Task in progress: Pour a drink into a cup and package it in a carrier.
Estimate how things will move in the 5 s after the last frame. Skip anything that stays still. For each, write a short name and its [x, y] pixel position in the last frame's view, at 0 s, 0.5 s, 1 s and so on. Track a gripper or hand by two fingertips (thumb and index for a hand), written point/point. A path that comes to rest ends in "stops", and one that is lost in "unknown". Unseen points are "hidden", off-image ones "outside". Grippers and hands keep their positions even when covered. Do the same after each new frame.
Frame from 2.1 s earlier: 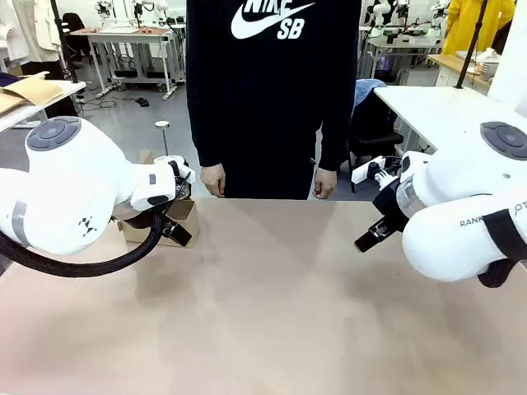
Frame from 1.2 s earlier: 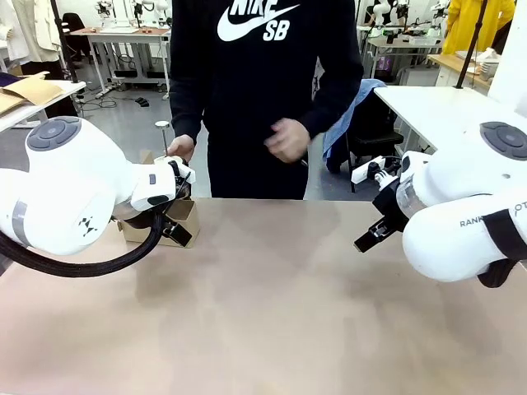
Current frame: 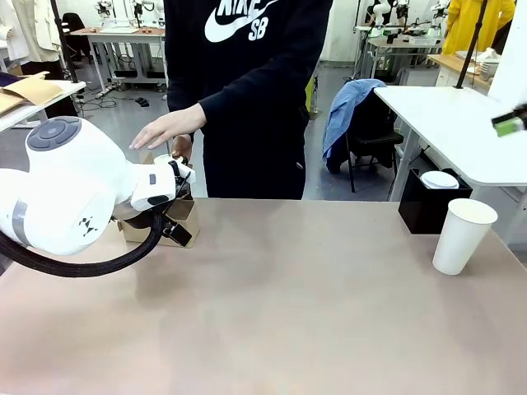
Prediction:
glass French press: [173, 179] [173, 179] [173, 179] [173, 179] [173, 179] [173, 179] [173, 180] [179, 180] [198, 148] [197, 126] [187, 123]
tall white paper cup: [462, 235] [462, 235] [462, 235] [462, 235] [462, 235] [462, 235] [461, 235] [454, 234] [448, 232] [445, 230] [444, 229]
hand on the left: [174, 154]/[179, 160] [173, 154]/[178, 160] [172, 154]/[178, 160] [172, 154]/[178, 160] [172, 154]/[178, 160] [172, 154]/[178, 160] [172, 154]/[178, 161] [176, 155]/[180, 162] [190, 121]/[189, 131] [188, 94]/[186, 106] [175, 86]/[174, 99]
hand on the right: [152, 138]/[130, 147] [151, 139]/[132, 152] [151, 128]/[133, 155] [150, 129]/[135, 158] [151, 132]/[139, 161] [153, 140]/[146, 162] [154, 144]/[150, 163] [163, 146]/[156, 160] [188, 107]/[176, 118] [191, 83]/[177, 91] [182, 80]/[166, 87]
robot's right gripper: [494, 127]/[497, 133] [524, 177]/outside [523, 206]/outside [521, 207]/outside [498, 219]/[503, 240] [481, 225]/[483, 245] [468, 232]/[471, 252] [449, 232]/[452, 251] [434, 226]/[436, 243] [429, 228]/[431, 241] [428, 225]/[429, 238]

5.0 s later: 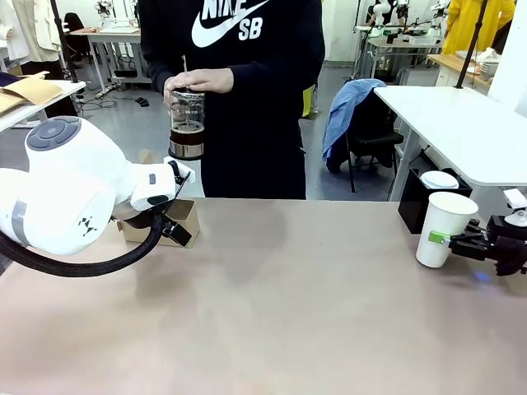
glass French press: [187, 123] [192, 118] [210, 107] [249, 113] [273, 125] [286, 133] [288, 133] [289, 133] [291, 131] [291, 131] [282, 136]
tall white paper cup: [444, 229] [404, 194] [362, 169] [328, 174] [318, 179] [316, 183] stops
hand on the left: [175, 86]/[174, 99] [180, 83]/[179, 96] [202, 73]/[200, 87] [237, 83]/[236, 98] [265, 94]/[262, 109] [288, 98]/[280, 114] [304, 97]/[290, 111] [312, 99]/[298, 111] [315, 100]/[303, 111] [312, 101]/[303, 112] [284, 107]/[281, 119]
hand on the right: [182, 80]/[166, 87] [187, 72]/[171, 80] [206, 58]/[193, 64] [255, 69]/[241, 70] [276, 87]/[278, 89] [290, 101]/[304, 106] [299, 106]/[317, 114] [304, 108]/[322, 121] [308, 108]/[325, 124] [307, 107]/[322, 124] [283, 104]/[293, 113]
robot's right gripper: [428, 225]/[429, 238] [398, 191]/[389, 198] [353, 164]/[339, 169] [319, 169]/[304, 176] [311, 179]/[296, 186] stops

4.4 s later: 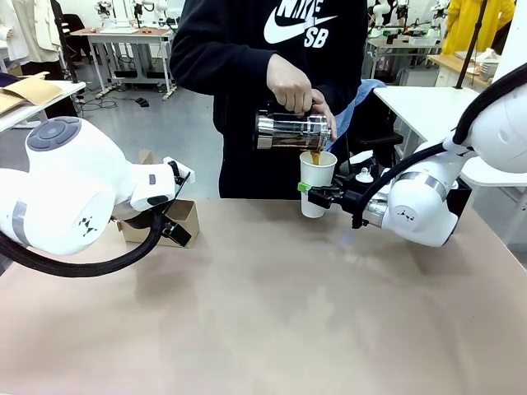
glass French press: [292, 130] [284, 135] [276, 140] [219, 156] [175, 176] [170, 179] stops
hand on the left: [317, 100]/[308, 110] [290, 106]/[285, 117] [262, 111]/[262, 124] [210, 126]/[208, 141] [174, 148]/[174, 158] [183, 166]/[183, 174] [213, 196]/[207, 201] [251, 194]/[249, 200] [280, 187]/[282, 198] [290, 182]/[291, 202] [299, 176]/[299, 206]
hand on the right: [311, 108]/[328, 126] [288, 105]/[299, 115] [265, 102]/[270, 104] [219, 113]/[206, 119] [178, 130]/[164, 140] [214, 139]/[205, 148] [314, 153]/[314, 166] [417, 151]/[427, 164] [419, 160]/[434, 174] [364, 156]/[374, 170] [308, 152]/[315, 165]

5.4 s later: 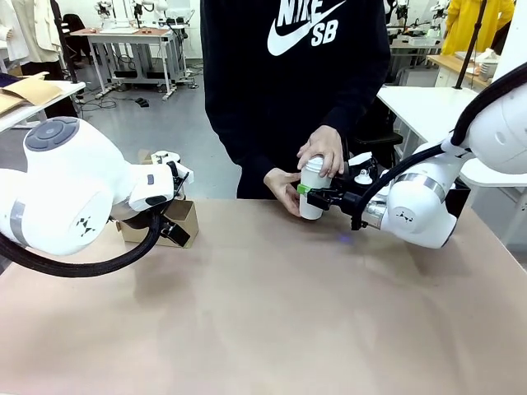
glass French press: [170, 179] [170, 179] [170, 179] [170, 179] [170, 179] [203, 170] [259, 153] [322, 137] hidden hidden hidden
tall white paper cup: [315, 187] [315, 187] [315, 187] [315, 186] [316, 186] [318, 167] [322, 134] [326, 105] stops
white plastic lid: [319, 163] [319, 162] [320, 162] [320, 162] [320, 161] [322, 138] [326, 99] [331, 63] stops
hand on the left: [302, 175]/[301, 207] [303, 175]/[301, 206] [276, 170]/[272, 195] [232, 162]/[225, 178] [187, 154]/[178, 160] [201, 144]/[193, 147] [253, 131]/[249, 138] [309, 116]/[308, 126] outside outside outside
hand on the right: [297, 153]/[299, 167] [297, 150]/[312, 161] outside outside outside outside outside outside outside outside outside
robot's right gripper: [312, 180]/[298, 187] [313, 182]/[298, 189] [313, 181]/[298, 188] [313, 181]/[298, 188] [313, 181]/[298, 188] [312, 179]/[298, 186] [315, 133]/[300, 138] [318, 98]/[303, 104] stops

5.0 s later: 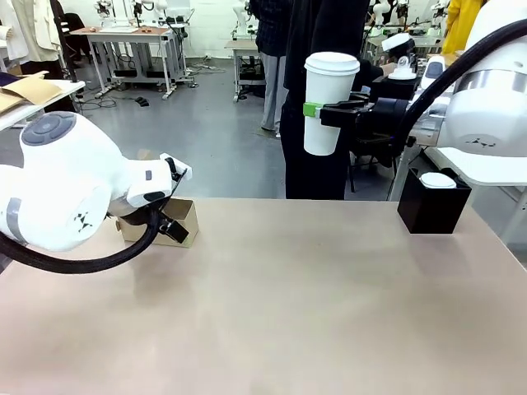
brown cardboard cup carrier: [156, 214] [156, 214] [156, 214] [156, 214] [156, 214] [156, 214] [155, 215] [163, 209] [184, 193] [225, 225] [253, 267]
short white lidded cup: hidden [130, 198] [130, 198] [130, 198] [130, 198] [130, 198] [130, 198] [136, 192] [154, 177] [193, 209] [222, 251]
hand on the left: outside outside outside outside outside outside outside [386, 145]/[381, 149] [387, 143]/[381, 147] [379, 141]/[372, 144] [361, 139]/[354, 143]
robot's left gripper: [186, 241]/[159, 223] [162, 184]/[127, 168] [156, 151]/[116, 140] [170, 161]/[133, 154] [156, 169]/[151, 168] [159, 170]/[147, 168] [152, 170]/[151, 170] [154, 166]/[153, 166] [172, 136]/[171, 136] [225, 167]/[224, 167] [253, 216]/[252, 216]

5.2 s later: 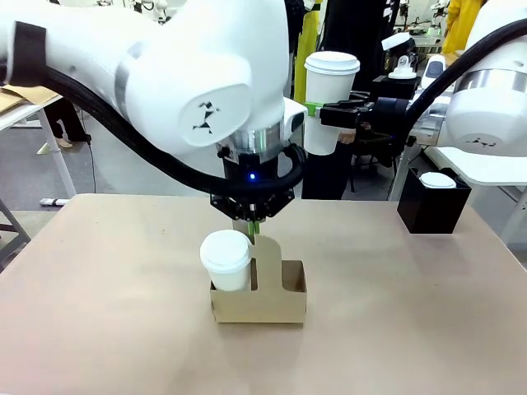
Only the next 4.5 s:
tall white paper cup: [328, 105] [328, 105] [328, 105] [331, 109] [327, 156] [323, 179] [315, 192] [302, 208] [298, 229] [296, 244]
white plastic lid: [333, 63] [333, 63] [333, 63] [336, 68] [331, 120] [327, 147] [319, 160] [307, 176] [303, 195] [300, 210]
hand on the left: [352, 138]/[344, 143] outside outside outside [255, 161]/[254, 167] [240, 180]/[239, 185] [222, 194]/[219, 199] [208, 197]/[205, 202] [213, 196]/[210, 202] [229, 195]/[225, 201]
hand on the right: outside [364, 130]/[367, 136] outside outside outside outside outside [317, 178]/[319, 186] [319, 184]/[321, 192] [326, 193]/[329, 198]
robot's left gripper: [260, 233]/[259, 233] [266, 236]/[265, 236] [285, 233]/[246, 233] [280, 201]/[229, 200] [196, 173]/[154, 164] [151, 194]/[122, 176] [150, 194]/[122, 176] [129, 207]/[109, 186] [122, 204]/[104, 183] [122, 204]/[105, 183]
robot's right gripper: [320, 99]/[305, 106] [320, 99]/[305, 106] [320, 99]/[305, 106] [322, 105]/[309, 113] [312, 155]/[311, 169] [305, 175]/[307, 194] [301, 178]/[305, 197] [280, 202]/[291, 223] [274, 222]/[290, 242] [270, 235]/[286, 254]

